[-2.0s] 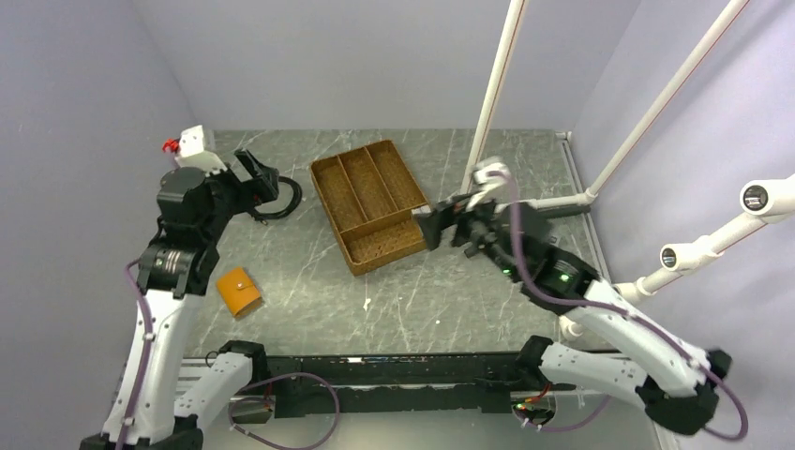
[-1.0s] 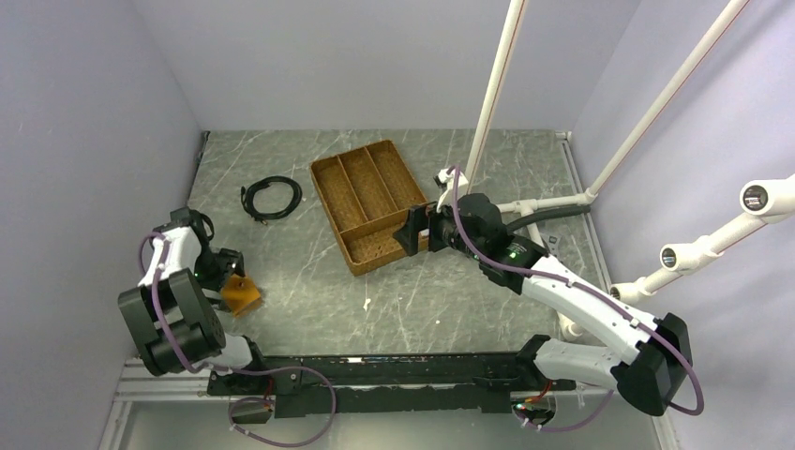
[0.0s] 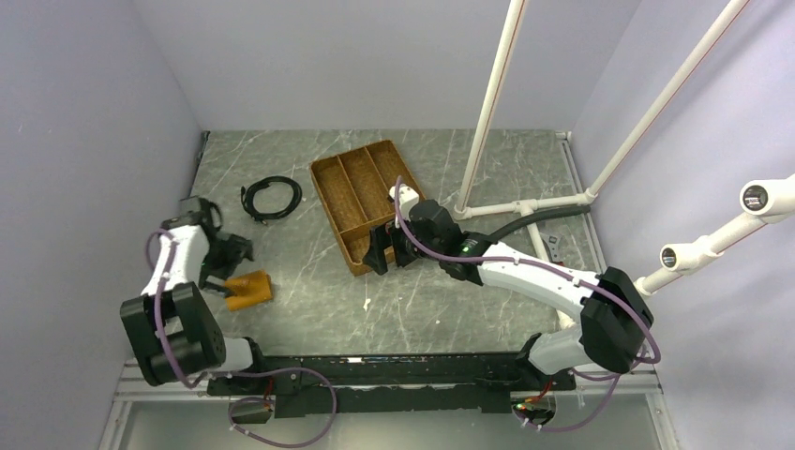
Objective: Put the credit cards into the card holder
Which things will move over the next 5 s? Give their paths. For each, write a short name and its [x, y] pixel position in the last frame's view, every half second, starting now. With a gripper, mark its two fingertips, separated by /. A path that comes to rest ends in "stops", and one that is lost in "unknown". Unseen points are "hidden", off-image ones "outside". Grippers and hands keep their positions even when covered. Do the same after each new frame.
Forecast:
orange card holder: [248, 290] [264, 294] [301, 303] [309, 305] [309, 307] [309, 308] [310, 308] [313, 306] [321, 303] [338, 303] [349, 300]
robot's left gripper: [236, 293]/[251, 262] [240, 302]/[253, 279] [287, 299]/[311, 290] [289, 266]/[298, 261] [302, 289]/[302, 289] [301, 290]/[301, 290] [301, 290]/[301, 290] [297, 289]/[302, 285] [291, 298]/[313, 280] [296, 287]/[317, 270] [312, 295]/[333, 279]
robot's right gripper: [364, 259]/[392, 244] [364, 259]/[392, 244] [365, 258]/[393, 244] [344, 289]/[361, 279] [308, 298]/[319, 287] [303, 303]/[319, 286] [322, 289]/[322, 289] [331, 288]/[331, 288] [339, 287]/[339, 287] [338, 278]/[338, 278] [385, 276]/[385, 276]

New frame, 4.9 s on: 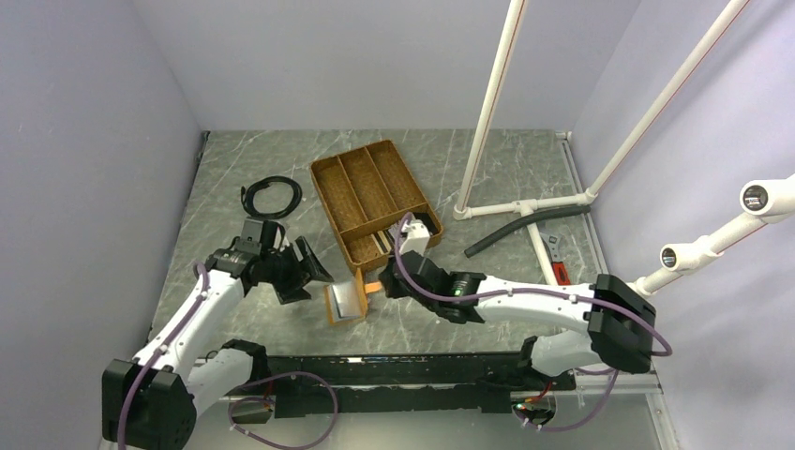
orange card holder: [347, 300] [374, 301] [387, 302] [391, 294] [395, 294] [394, 297] [393, 299] stops
robot's left gripper: [311, 294]/[331, 279] [328, 303]/[345, 292] [350, 306]/[357, 301] [368, 293]/[368, 293] [377, 289]/[377, 289] [365, 300]/[365, 300] [347, 309]/[358, 304] [356, 285]/[361, 283] [374, 289]/[374, 289] [368, 311]/[368, 311] [367, 311]/[367, 311]
robot's right gripper: [381, 275]/[381, 275] [428, 296]/[428, 296] [425, 294]/[425, 294] [424, 297]/[429, 296] [403, 286]/[428, 280] [395, 290]/[410, 287] [364, 315]/[377, 310] [368, 313]/[373, 310] [370, 317]/[374, 316] [374, 297]/[376, 296] [383, 306]/[385, 305]

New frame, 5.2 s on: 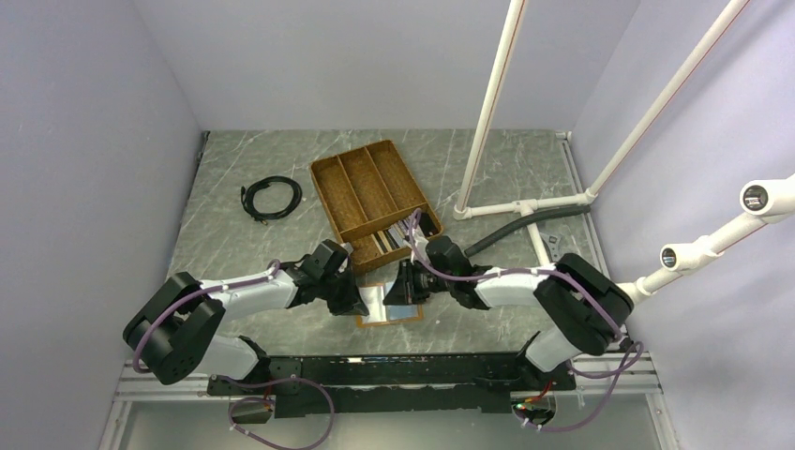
robot's right gripper: [384, 301]/[386, 301] [390, 290]/[394, 289] [393, 218]/[422, 208] [397, 236]/[424, 226] [399, 230]/[421, 222] [400, 231]/[423, 223] [409, 226]/[413, 225] [414, 229]/[425, 225] [411, 230]/[433, 221] [388, 242]/[415, 224] [407, 226]/[428, 213]

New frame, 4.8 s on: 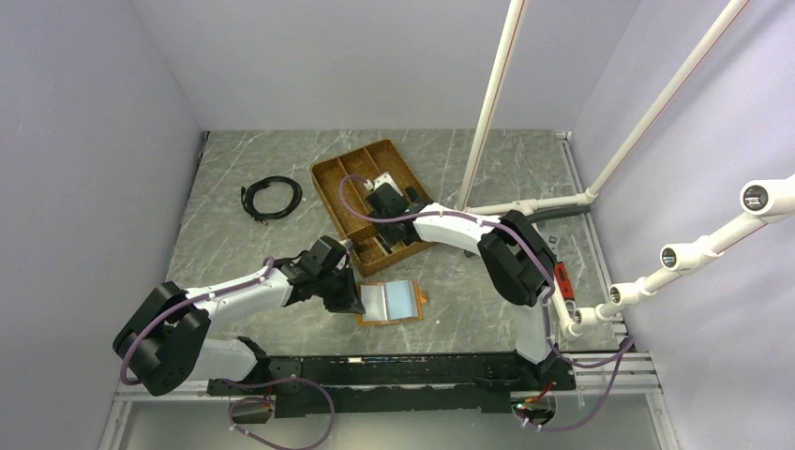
brown wicker tray: [376, 205] [383, 203] [383, 202] [386, 196] stops
robot's right gripper: [398, 233]/[423, 217] [416, 219]/[439, 208] [418, 218]/[442, 208] [422, 207]/[429, 204] [411, 220]/[411, 220] [414, 212]/[434, 205] [429, 214]/[438, 211] [419, 215]/[420, 215] [432, 217]/[440, 214] [434, 216]/[443, 212] [436, 214]/[445, 210]

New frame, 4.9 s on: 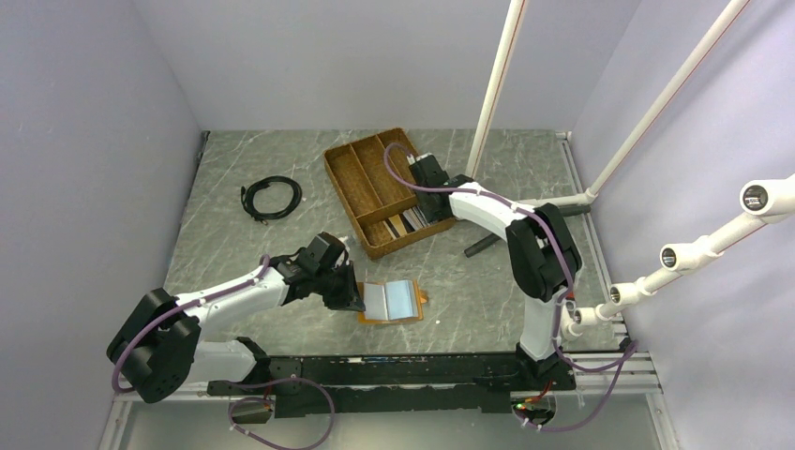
black credit card: hidden hidden hidden [396, 267] [387, 257] [383, 235] [379, 241] [377, 278] [378, 302] stops
robot's left gripper: [364, 308]/[364, 308] [364, 308]/[364, 307] [364, 307]/[364, 307] [361, 307]/[366, 306] [356, 278]/[374, 277] [376, 257]/[384, 256] [380, 254]/[380, 254] [372, 294]/[372, 294] [372, 309]/[372, 309] stops
robot's right gripper: [435, 215]/[445, 211] [439, 212]/[441, 211] [438, 206]/[438, 206] [407, 236]/[407, 236] [396, 273]/[396, 273] [392, 244]/[392, 244] [392, 253]/[399, 250] [401, 285]/[401, 285] [401, 291]/[401, 291] stops

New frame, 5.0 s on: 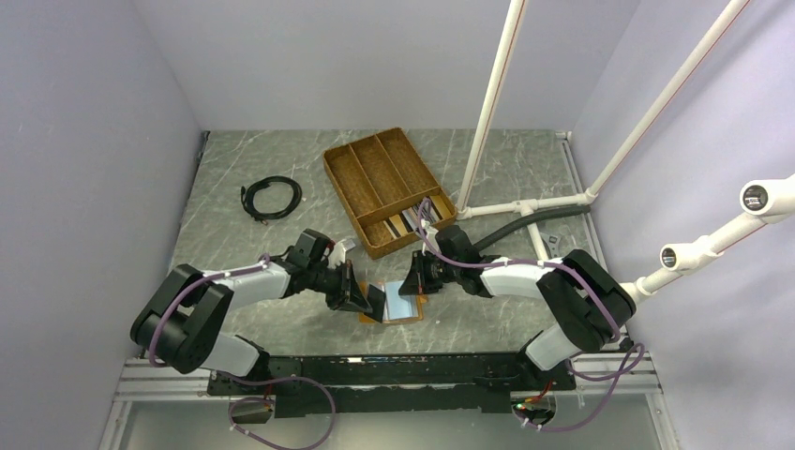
robot's left gripper: [371, 310]/[371, 310] [370, 310]/[370, 310] [372, 311]/[372, 311] [375, 308]/[375, 308] [376, 306]/[376, 306] [380, 307]/[380, 307] [381, 308]/[381, 308] stops
robot's right gripper: [399, 291]/[399, 291] [400, 292]/[400, 292] [399, 292]/[399, 292] [398, 292]/[398, 292] [397, 293]/[397, 293] [398, 294]/[398, 294] [408, 297]/[415, 296] [403, 297]/[404, 297] stops

